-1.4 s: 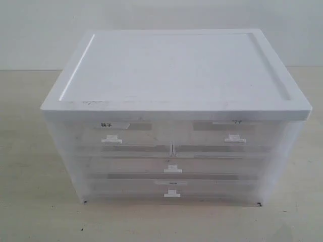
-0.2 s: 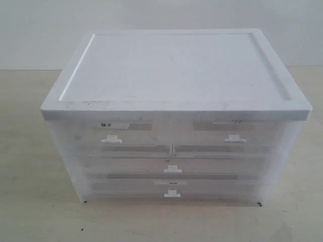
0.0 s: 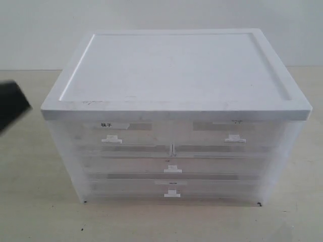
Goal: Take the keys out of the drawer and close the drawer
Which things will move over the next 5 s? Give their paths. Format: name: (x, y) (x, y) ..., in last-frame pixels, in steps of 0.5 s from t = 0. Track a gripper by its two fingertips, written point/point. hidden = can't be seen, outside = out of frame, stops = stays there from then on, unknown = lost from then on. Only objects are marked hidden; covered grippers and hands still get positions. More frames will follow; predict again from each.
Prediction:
small clear plastic drawer: (230, 129) (230, 129) (230, 129) (230, 129) (230, 129) (230, 129) (230, 129) (232, 125) (233, 125) stops
robot's left gripper: (31, 99)/(32, 101) (103, 162)/(104, 164) (101, 141)/(102, 143) (101, 141)/(103, 143) (102, 142)/(103, 144) (104, 144)/(105, 146) (104, 144)/(105, 146) (106, 142)/(107, 143) (106, 143)/(108, 145) stops
robot's right gripper: outside (302, 122)/(302, 122) (301, 113)/(302, 112) outside outside outside (266, 185)/(265, 161) (229, 159)/(228, 138) (240, 151)/(240, 129) (240, 145)/(241, 124) (236, 144)/(238, 123)

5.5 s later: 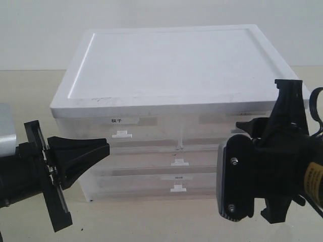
small clear plastic drawer: (234, 121) (234, 121) (236, 122) (239, 125) (239, 125) (238, 124) (238, 124) (242, 132) (246, 144) (248, 151) (248, 150)
bunch of keys with blue fob: hidden hidden hidden hidden hidden hidden hidden (232, 112) (235, 123) (237, 131) (236, 130)
robot's right gripper: (241, 143)/(243, 122) (240, 143)/(242, 123) (252, 133)/(252, 132) (261, 161)/(263, 145) (246, 153)/(247, 130) (243, 154)/(242, 132) (248, 138)/(248, 137) (250, 156)/(250, 155) (255, 182)/(255, 181) (259, 210)/(259, 194) (236, 230)/(243, 179)

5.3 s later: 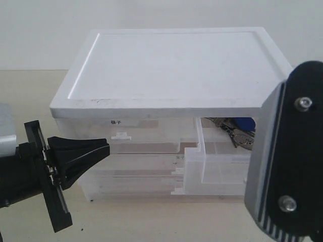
small clear plastic drawer: (248, 150) (248, 150) (248, 150) (251, 162) (257, 180) (257, 186) stops
bunch of keys with blue fob: (236, 130) (236, 130) (236, 131) (237, 141) (241, 159) (241, 168) (242, 169) (242, 170) (241, 168) (233, 147) (219, 130)
robot's left gripper: (108, 146)/(109, 148) (108, 146)/(109, 148) (108, 146)/(109, 148) (110, 135)/(111, 136) (110, 136)/(111, 138) (110, 136)/(111, 138) (110, 136)/(112, 138) (111, 136)/(112, 138) (112, 140)/(114, 142) stops
robot's right gripper: (266, 189)/(274, 145) (267, 174)/(275, 139) (256, 195)/(256, 160) (252, 205)/(250, 187) outside/(260, 236) outside/(255, 211) (251, 196)/(263, 149) (231, 168)/(255, 140) (232, 174)/(259, 148) (241, 153)/(245, 148) (225, 108)/(228, 105)

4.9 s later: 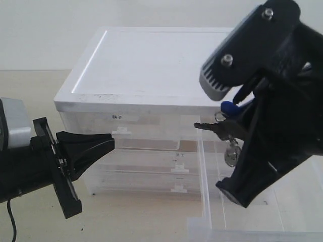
small clear plastic drawer: (257, 186) (257, 186) (257, 186) (257, 186) (257, 186) (257, 186) (261, 179) (264, 174) (264, 173) (265, 180) (265, 180)
bunch of keys with blue fob: (227, 131) (186, 124) (155, 124) (163, 151) (162, 178) (159, 188) (157, 176) (156, 165) (156, 164) (160, 188) (168, 221)
robot's left gripper: (112, 140)/(114, 142) (112, 140)/(114, 142) (96, 130)/(98, 132) (96, 129)/(97, 131) (96, 129)/(97, 131) (84, 129)/(86, 130) (1, 86)/(2, 86) (2, 87)/(4, 88) (7, 90)/(9, 90) (8, 90)/(10, 91) (11, 92)/(13, 93)
robot's right gripper: (232, 126)/(235, 122) (177, 67)/(179, 64) (157, 123)/(159, 121) (164, 137)/(166, 134) (159, 147)/(178, 122) (156, 153)/(174, 124) (152, 188)/(168, 164) (132, 155)/(151, 131) (238, 189)/(243, 179) outside (261, 204)/(263, 190)

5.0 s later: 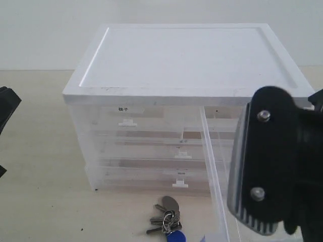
white plastic drawer cabinet: (188, 108) (190, 105) (191, 102) (196, 97) (200, 94) (200, 94) (199, 94) (195, 92) (187, 92) (160, 103) (148, 104)
small clear plastic drawer: (265, 180) (262, 168) (258, 155) (266, 140) (273, 132) (273, 132) (273, 130) (274, 123) (271, 124) (254, 154) (239, 152)
robot's left gripper: (11, 92)/(13, 93) (17, 95)/(19, 96) (18, 96)/(20, 97) (22, 98)/(24, 99) (31, 104)/(33, 105) (34, 106)/(36, 107) (37, 109)/(39, 111) stops
robot's right gripper: (261, 204)/(263, 190) outside (277, 221)/(277, 220) (299, 175)/(299, 174) outside outside (299, 105)/(314, 102) (305, 82)/(306, 82) (285, 79)/(286, 79) (272, 103)/(274, 102) (253, 101)/(258, 100)

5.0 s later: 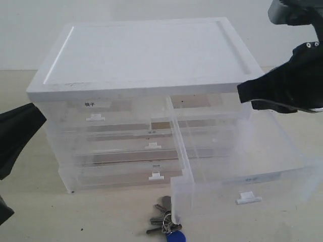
white plastic drawer cabinet: (148, 104) (148, 104) (148, 104) (148, 104) (154, 99) (154, 99) (154, 99) (157, 95) (164, 87) stops
small clear plastic drawer: (239, 152) (234, 158) (233, 159) (216, 151) (227, 142) (226, 142) (225, 142) (230, 132) (241, 114) (244, 115) (244, 115)
robot's left gripper: (38, 110)/(40, 112) (88, 183)/(89, 187) outside (203, 196)/(205, 199) (227, 178)/(228, 182) (186, 157)/(187, 161) (185, 221)/(186, 225) (185, 170)/(186, 173) (182, 164)/(183, 167) (164, 136)/(166, 139) (162, 141)/(164, 143)
robot's right gripper: (253, 101)/(258, 100) (259, 57)/(284, 53) (283, 48)/(283, 48) (284, 52)/(285, 52) (279, 63)/(279, 63) (277, 169)/(277, 169) (280, 241)/(280, 241) (264, 170)/(264, 169) (273, 116)/(273, 116) (295, 77)/(309, 69) (258, 97)/(278, 90)

